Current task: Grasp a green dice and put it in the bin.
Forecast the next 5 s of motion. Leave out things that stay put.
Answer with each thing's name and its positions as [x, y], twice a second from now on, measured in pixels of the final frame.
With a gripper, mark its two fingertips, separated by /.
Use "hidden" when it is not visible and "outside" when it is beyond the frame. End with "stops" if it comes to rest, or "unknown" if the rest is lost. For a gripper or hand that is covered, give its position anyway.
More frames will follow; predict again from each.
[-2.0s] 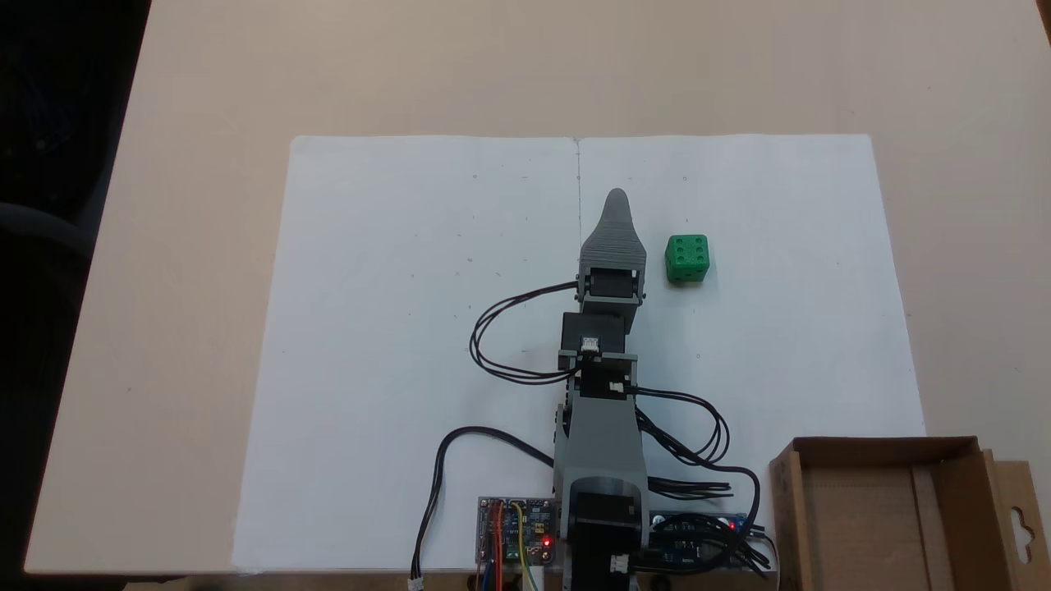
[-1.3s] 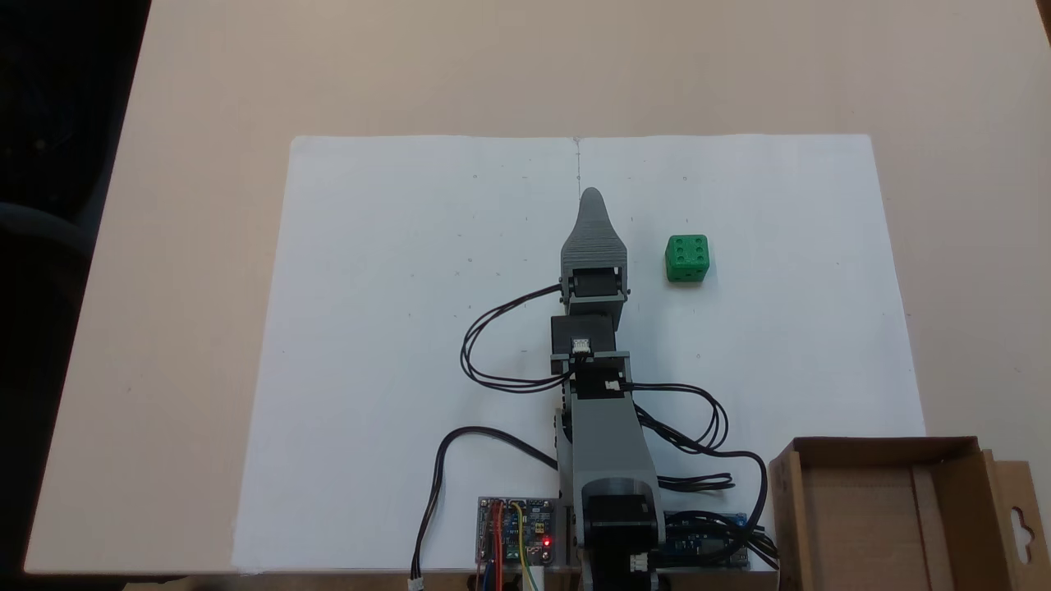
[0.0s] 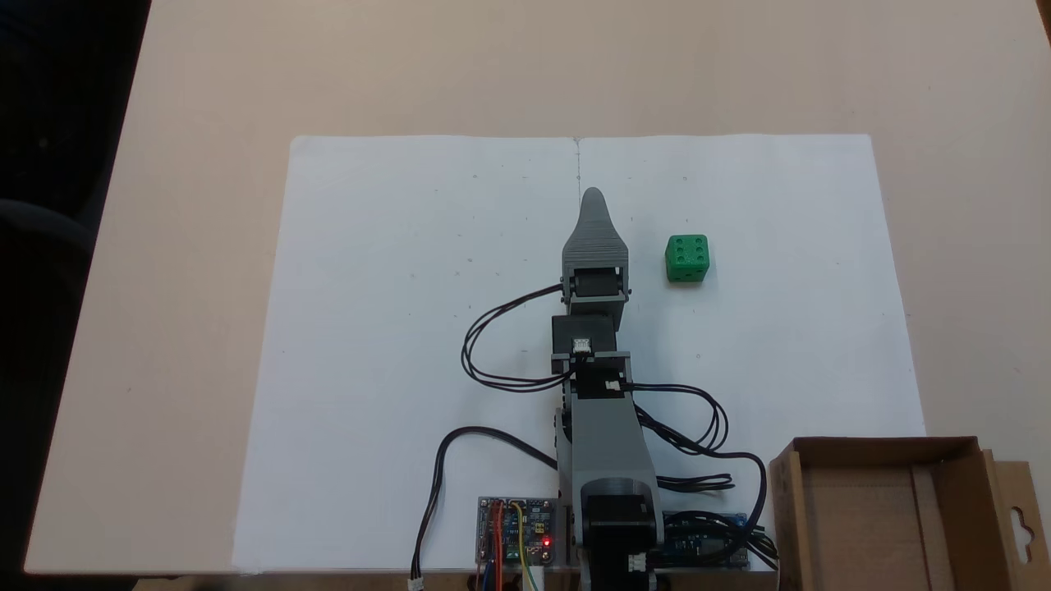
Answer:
gripper: [591, 185]/[585, 214] [594, 172]/[589, 218] [596, 150]/[593, 209] [631, 164]/[630, 223] [671, 165]/[670, 223] [683, 184]/[679, 239] [682, 199]/[678, 250] [680, 205]/[681, 254] [689, 194]/[690, 243] [692, 202]/[692, 250] [691, 210]/[691, 257]

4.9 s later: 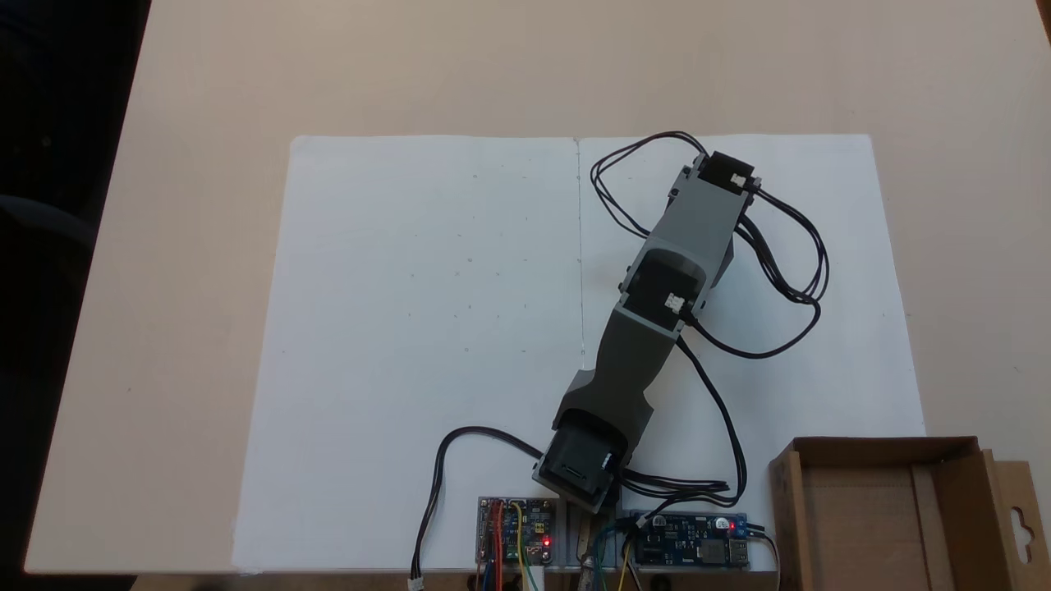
gripper: [688, 209]/[689, 256] [699, 209]/[698, 255] [698, 214]/[697, 258] [697, 219]/[696, 260] [693, 223]/[693, 259] [695, 229]/[694, 253] [732, 195]/[724, 222] [990, 340]/[953, 354] [981, 480]/[943, 486] [1005, 489]/[938, 499] [1044, 368]/[974, 395]

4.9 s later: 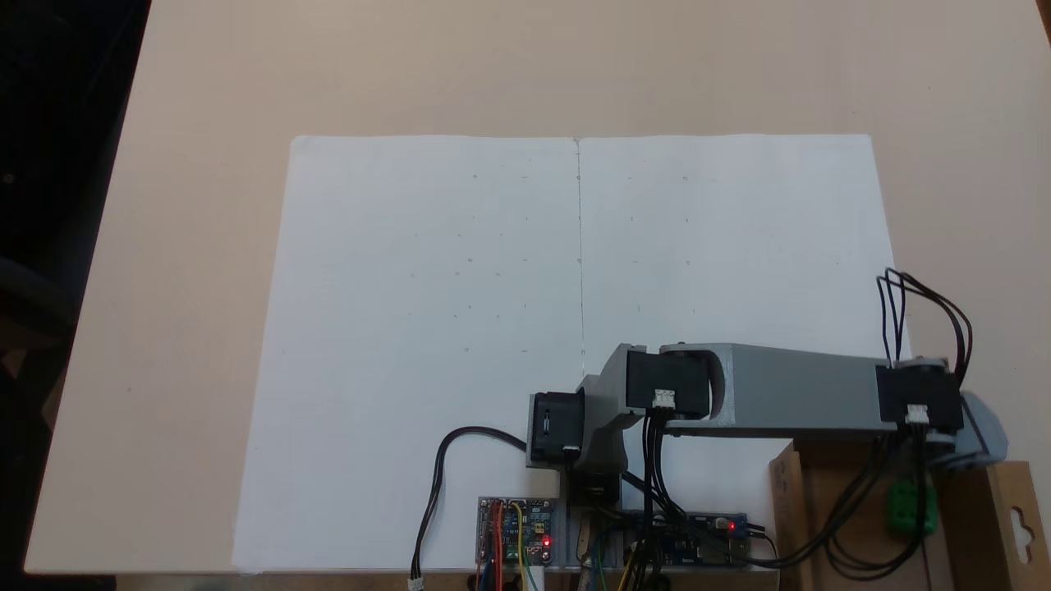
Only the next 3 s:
gripper: [1025, 417]/[959, 438] [1049, 149]/[986, 194] [775, 59]/[745, 118] [667, 229]/[648, 275] [675, 197]/[660, 232] [630, 186]/[621, 212] [619, 184]/[610, 209]

